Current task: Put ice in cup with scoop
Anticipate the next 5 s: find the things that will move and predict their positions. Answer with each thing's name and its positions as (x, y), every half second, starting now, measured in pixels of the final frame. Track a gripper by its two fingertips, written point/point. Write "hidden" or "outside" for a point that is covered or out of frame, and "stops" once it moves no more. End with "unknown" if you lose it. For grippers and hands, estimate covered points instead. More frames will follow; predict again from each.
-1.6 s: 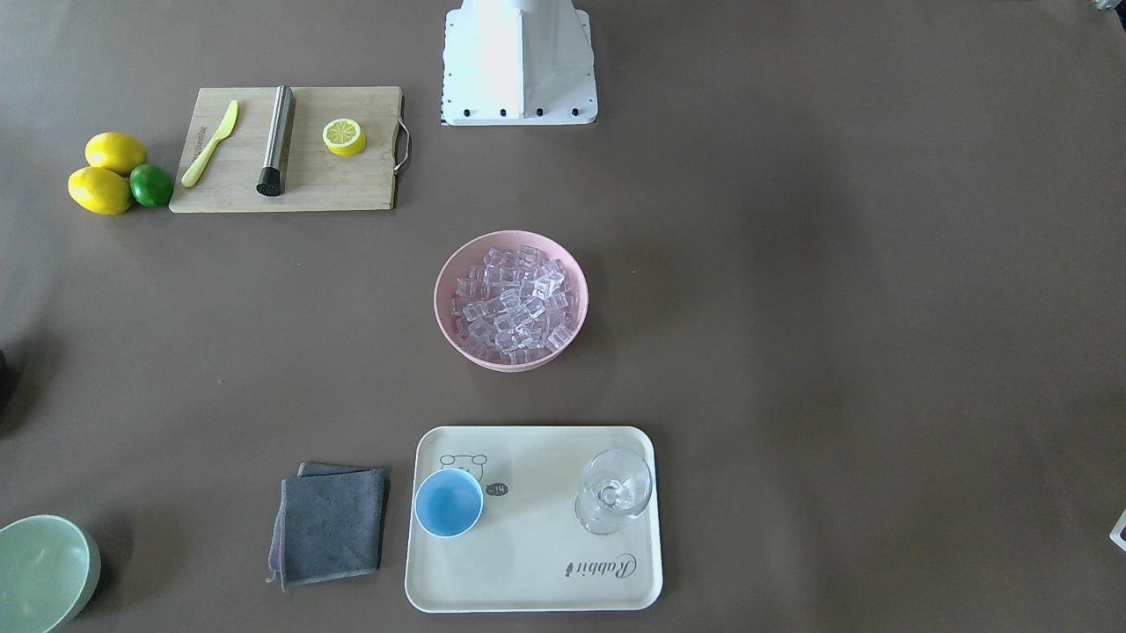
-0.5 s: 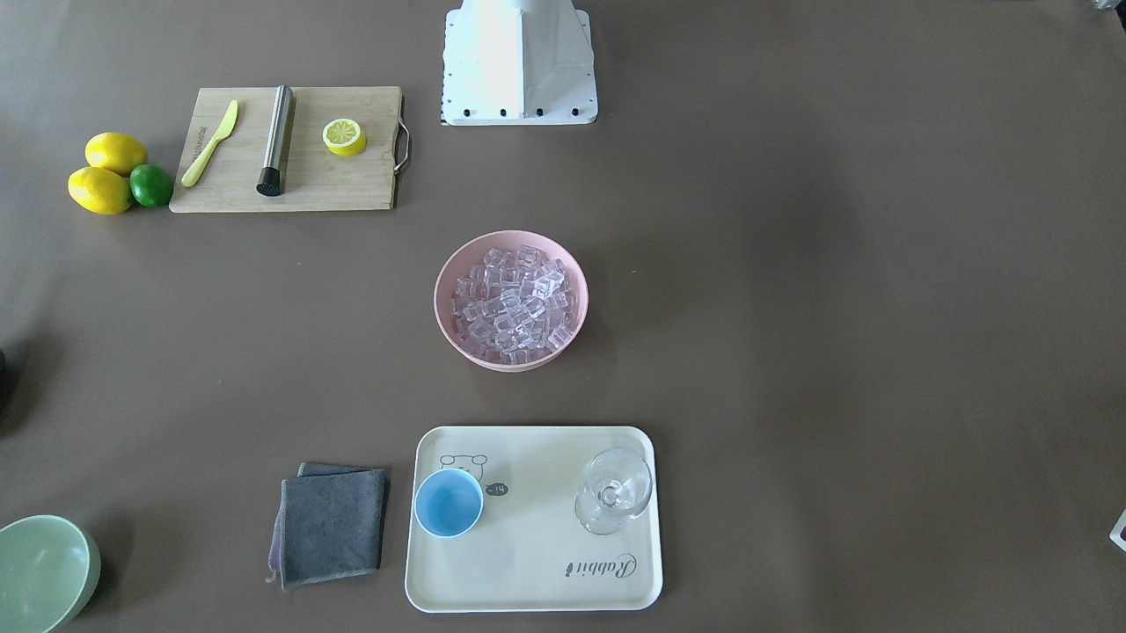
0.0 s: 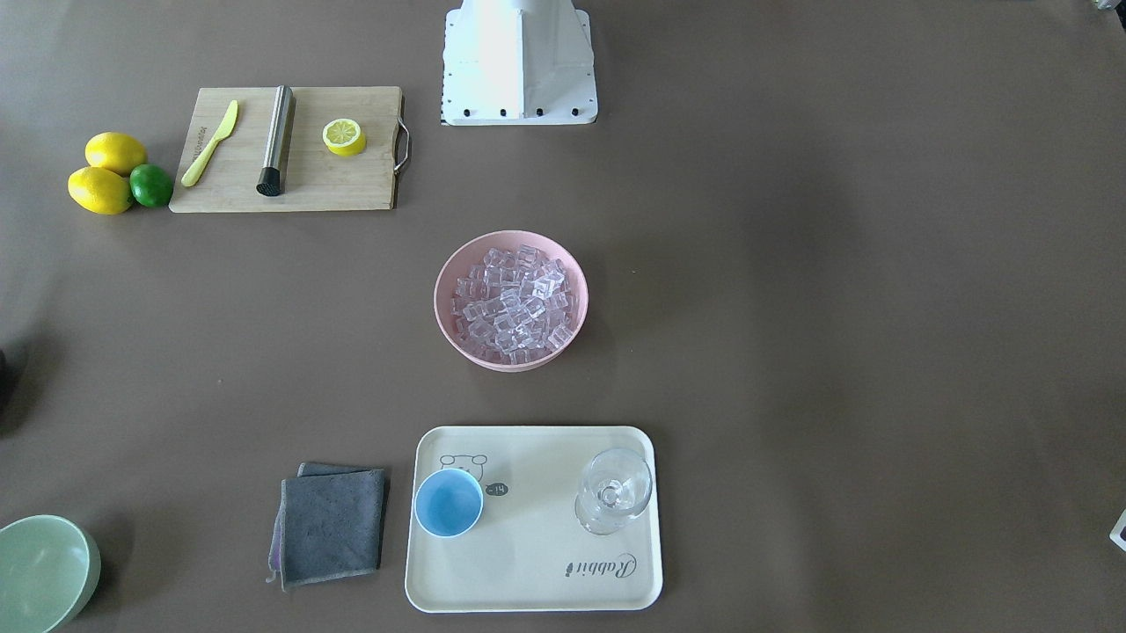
metal scoop: hidden hidden hidden hidden hidden hidden hidden hidden hidden (118, 316) (224, 287)
robot's left gripper: outside (1108, 313)/(1035, 289) (981, 341)/(928, 291) (823, 355)/(799, 300) (730, 362)/(717, 306) (675, 382)/(665, 325) (644, 378)/(636, 320) (640, 373)/(632, 316) (621, 352)/(613, 297) (581, 331)/(576, 277) (576, 336)/(570, 282)
robot's right gripper: outside outside outside outside (12, 303)/outside (18, 307)/outside (10, 304)/outside (28, 289)/(11, 293) (75, 283)/(58, 291) (102, 231)/(86, 240) (173, 216)/(160, 229)

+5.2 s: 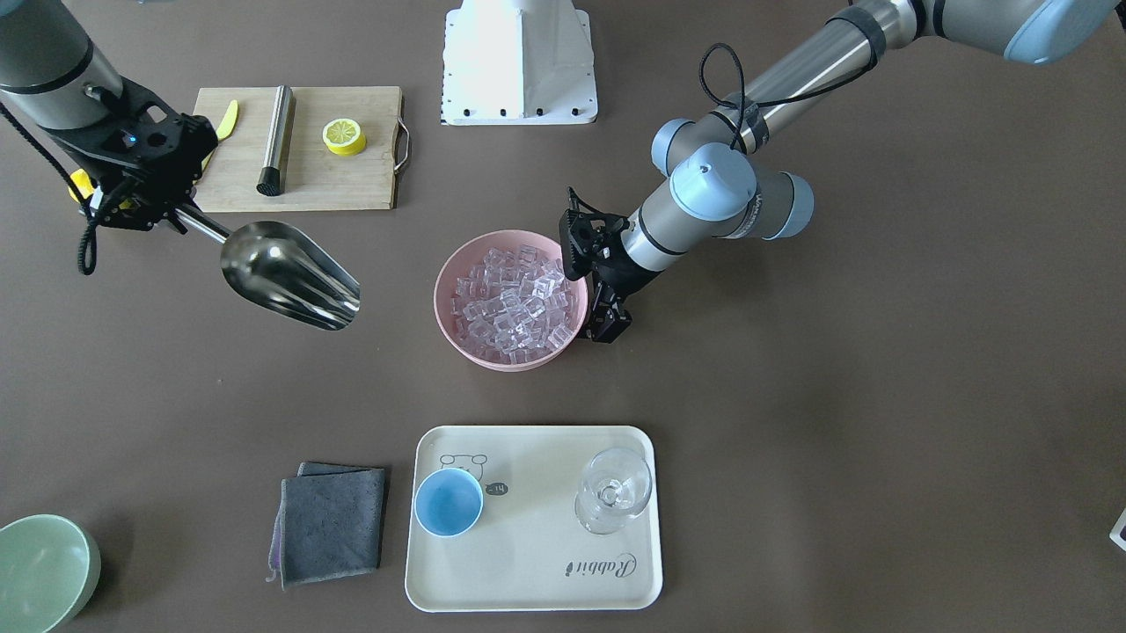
metal scoop: (281, 271) (331, 268) (380, 265) (436, 262) (474, 263) (472, 270) (469, 277) (461, 283) (455, 286) (461, 287) (461, 293)
robot's right gripper: (209, 216)/(198, 229) (267, 216)/(257, 229) (324, 202)/(316, 216) (396, 207)/(391, 220) (371, 195)/(368, 209) (361, 205)/(357, 219) (382, 229)/(378, 242) (377, 240)/(373, 252) (367, 253)/(362, 265) (376, 262)/(371, 274) (360, 273)/(353, 285)

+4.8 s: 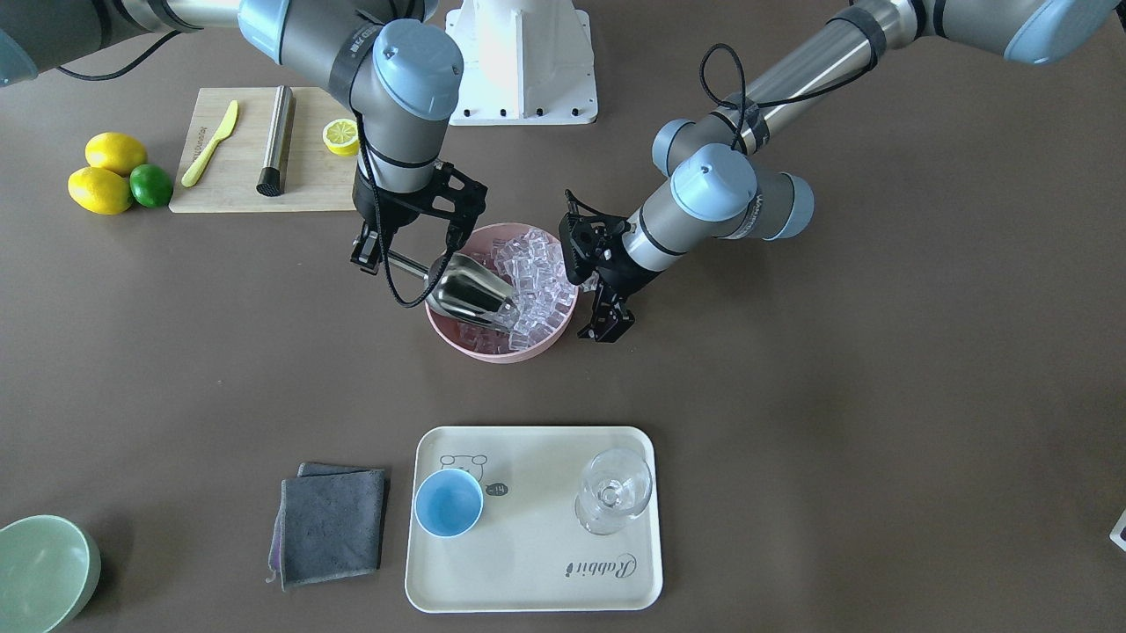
metal scoop: (464, 288) (454, 303) (443, 317) (407, 342) (369, 368) (367, 409) (373, 453) (362, 441) (351, 429) (253, 413) (148, 397)
small heap of ice cubes: (507, 315) (493, 324) (480, 333) (441, 362) (400, 394) (395, 432) (398, 472) (424, 490) (451, 506) stops
clear ice cube: hidden hidden (491, 360) (492, 385) (492, 412) stops
clear ice cube: hidden hidden (507, 352) (509, 378) (512, 406) stops
robot's left gripper: (578, 336)/(568, 282) (578, 336)/(569, 282) (578, 335)/(569, 282) (578, 335)/(569, 282) (578, 335)/(569, 282) (584, 337)/(574, 284) (593, 344)/(582, 290) (614, 350)/(601, 295) (641, 357)/(624, 302) (698, 346)/(671, 290) (797, 350)/(747, 303)
robot's right gripper: (365, 271)/(359, 282) (353, 278)/(346, 290) (370, 271)/(362, 283) (344, 262)/(334, 276) (300, 320)/(286, 332) (309, 359)/(295, 371) (300, 358)/(285, 371) (280, 357)/(265, 371) (266, 345)/(252, 359) (154, 300)/(137, 312) (35, 277)/(15, 281)

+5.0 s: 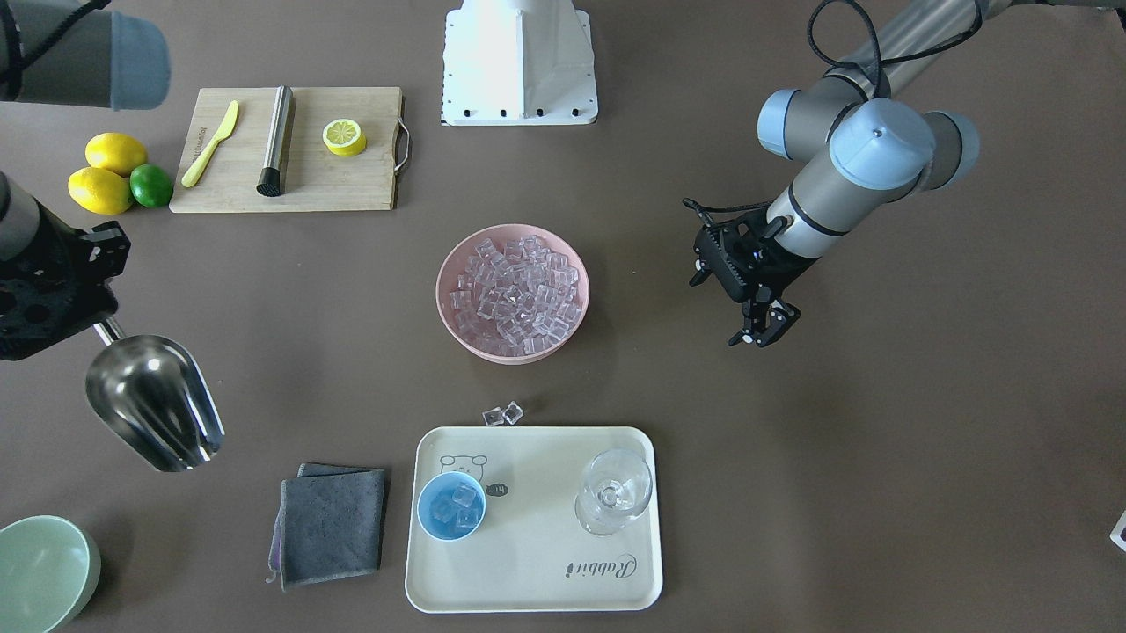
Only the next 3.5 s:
metal scoop: (151, 397) (94, 387) (37, 376) (2, 368) stops
robot's left gripper: (789, 349)/(741, 301) (948, 353)/(882, 323) (1109, 343)/(1042, 331) outside/(1105, 319) outside outside outside outside
robot's right gripper: (40, 278)/(20, 282) outside outside (1, 297)/outside outside outside outside outside

